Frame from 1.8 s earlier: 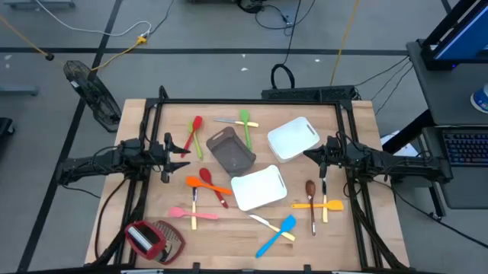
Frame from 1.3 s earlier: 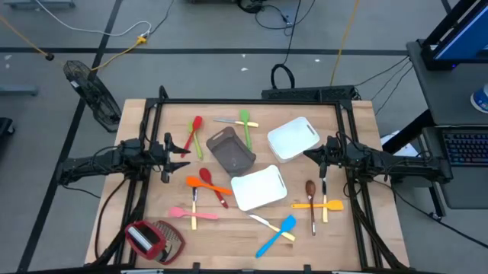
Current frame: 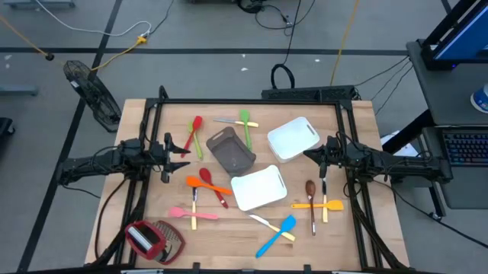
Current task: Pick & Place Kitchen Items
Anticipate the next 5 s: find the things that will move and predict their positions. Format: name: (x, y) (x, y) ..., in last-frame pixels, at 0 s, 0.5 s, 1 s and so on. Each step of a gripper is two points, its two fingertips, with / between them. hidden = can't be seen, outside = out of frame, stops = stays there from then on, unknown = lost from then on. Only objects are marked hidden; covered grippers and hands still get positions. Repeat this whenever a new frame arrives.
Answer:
robot's right gripper: (303, 153)/(303, 153) (303, 152)/(303, 152) (303, 152)/(303, 152) (303, 152)/(303, 152) (303, 151)/(303, 150) (303, 161)/(303, 161) (321, 187)/(321, 186) (317, 195)/(323, 193) (313, 208)/(319, 207) (309, 214)/(316, 214) (308, 219)/(315, 218)

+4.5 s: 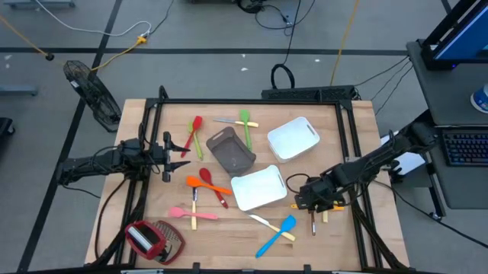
brown wooden spoon: (312, 205) (312, 205) (312, 205) (311, 201) (310, 195) (307, 175) (311, 144) (309, 126) (300, 125) (296, 129) (293, 132)
robot's right gripper: (309, 214)/(316, 214) (308, 219)/(315, 218) (308, 219)/(314, 219) (308, 220)/(309, 220) (308, 209)/(310, 209) (306, 186)/(307, 186) (315, 151)/(316, 150) (321, 124)/(322, 123) (314, 116)/(314, 115) (312, 121)/(311, 119) (310, 126)/(309, 124)

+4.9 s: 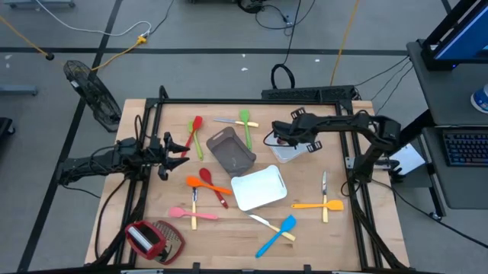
robot's right gripper: (310, 127)/(309, 125) (308, 126)/(307, 125) (306, 126)/(305, 124) (308, 123)/(304, 118) (306, 128)/(303, 123) (309, 141)/(310, 134) (309, 161)/(311, 154) (307, 173)/(309, 166) (311, 192)/(317, 188) (304, 202)/(312, 201) (309, 208)/(317, 209)

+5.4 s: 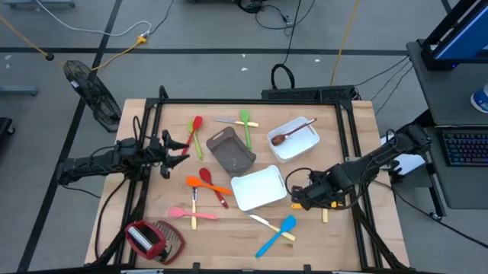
robot's right gripper: (307, 205)/(314, 207) (303, 209)/(310, 212) (307, 208)/(314, 212) (309, 198)/(316, 202) (307, 202)/(313, 207) (312, 202)/(318, 206) (313, 201)/(319, 205) (306, 201)/(312, 205) (304, 202)/(311, 206) (295, 206)/(302, 209) (297, 203)/(304, 206)

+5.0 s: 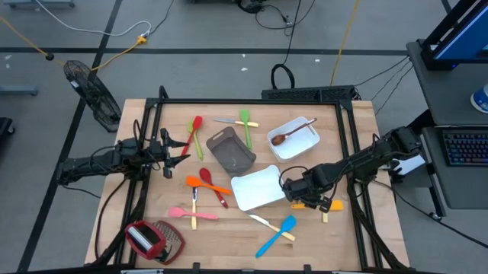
robot's right gripper: (297, 203)/(304, 206) (299, 202)/(304, 206) (298, 195)/(303, 201) (304, 207)/(308, 213) (308, 205)/(312, 211) (314, 203)/(318, 209) stops

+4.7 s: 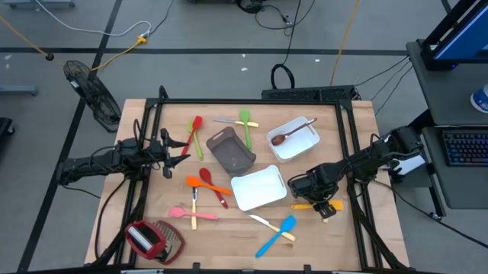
robot's right gripper: (315, 208)/(318, 213) (313, 204)/(317, 209) (313, 203)/(318, 208) (314, 203)/(318, 208) (313, 203)/(318, 208) (316, 202)/(321, 206) (318, 201)/(323, 206) (318, 199)/(323, 204) stops

